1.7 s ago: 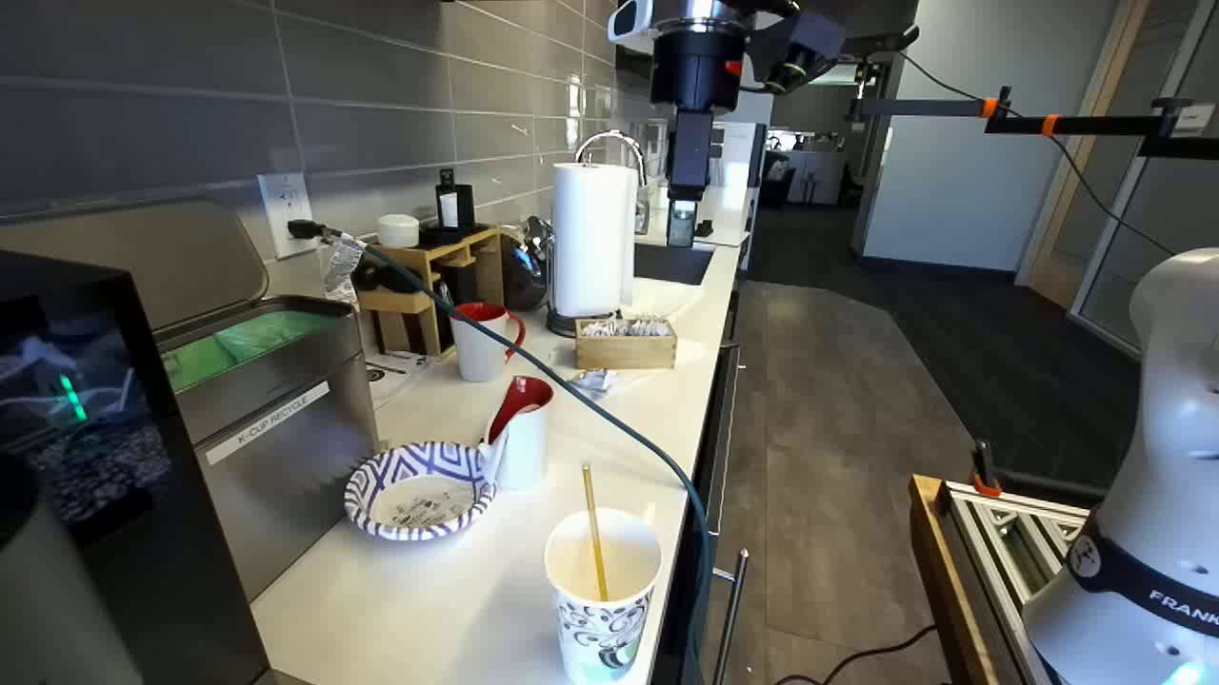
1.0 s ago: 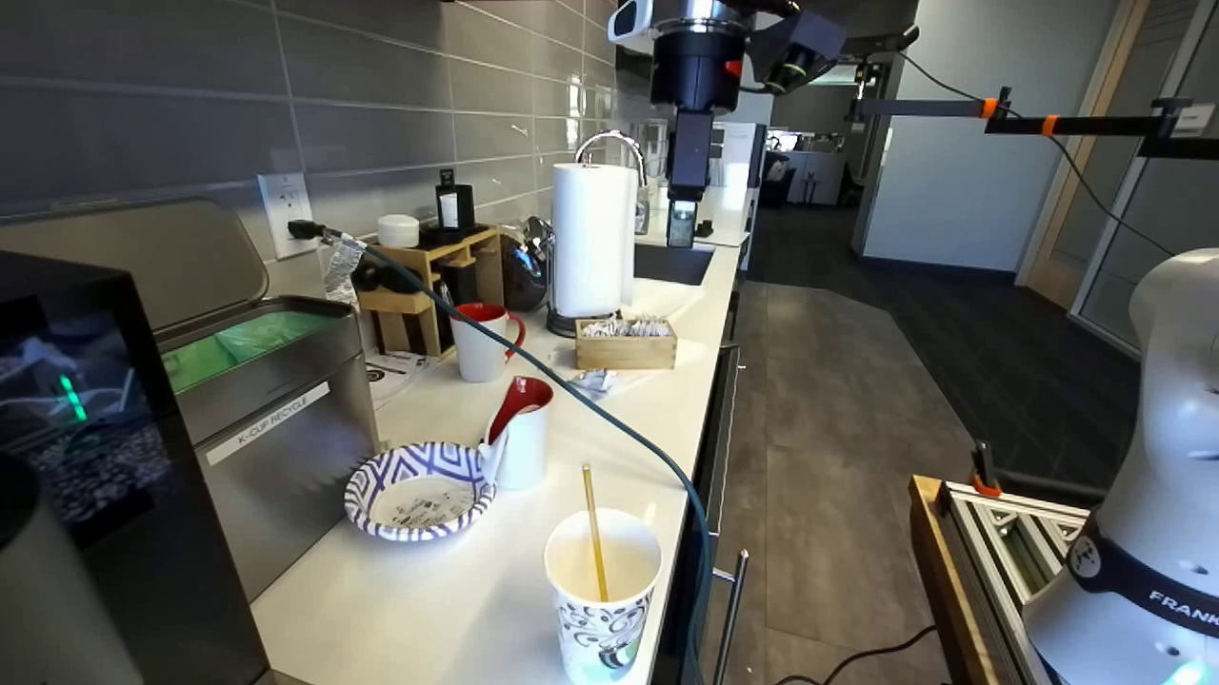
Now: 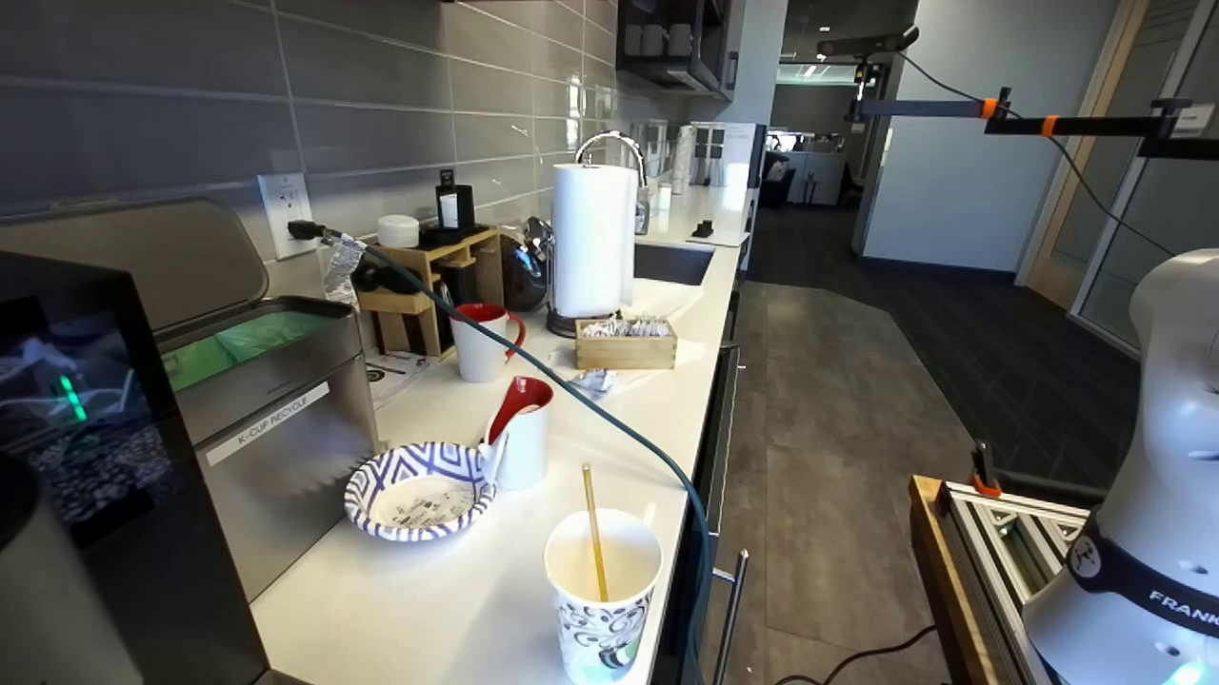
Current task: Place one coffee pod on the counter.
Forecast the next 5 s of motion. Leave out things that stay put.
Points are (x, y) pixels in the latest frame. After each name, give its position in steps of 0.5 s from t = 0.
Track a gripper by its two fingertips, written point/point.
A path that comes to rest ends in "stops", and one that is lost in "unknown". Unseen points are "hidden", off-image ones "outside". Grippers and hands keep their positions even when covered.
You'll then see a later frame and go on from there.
gripper: (644, 5)/outside outside outside outside outside outside outside outside outside outside outside

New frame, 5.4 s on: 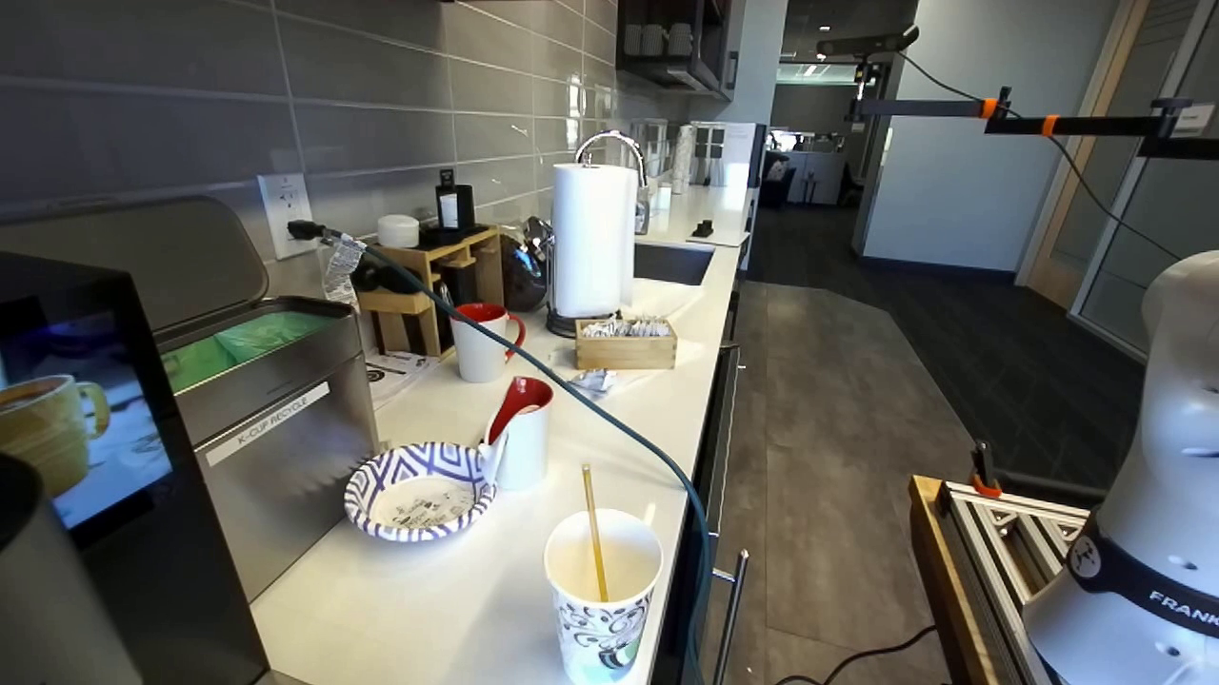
white coffee pod: hidden hidden hidden (665, 2) (656, 96) (655, 211) (654, 288) (651, 346) (657, 407) (668, 456) (651, 473)
gripper: outside outside outside outside (646, 93)/(662, 94) (657, 213)/(668, 220) (672, 306)/(676, 320) (670, 311)/(675, 326) (663, 397)/(663, 423) (679, 437)/(675, 467) (657, 451)/(652, 485)

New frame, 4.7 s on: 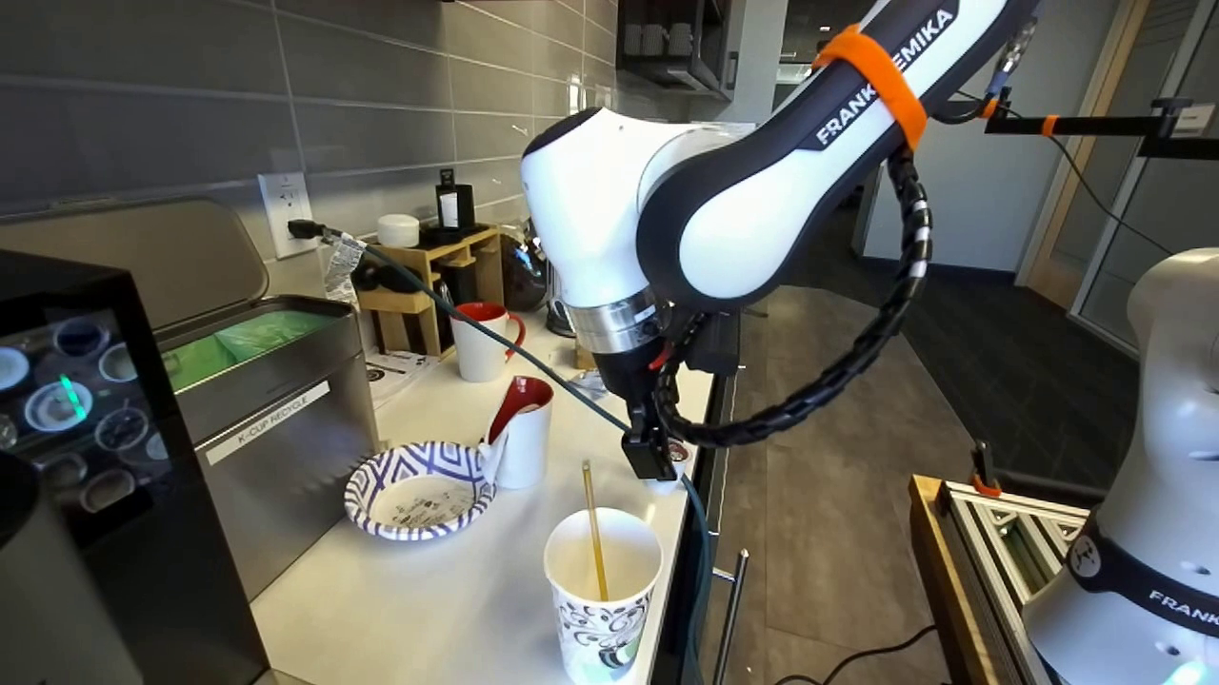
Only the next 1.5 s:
white coffee pod: (665, 466) (639, 479) stops
gripper: (673, 446)/(668, 478) (647, 455)/(641, 488) (639, 457)/(632, 499) (630, 439)/(619, 501)

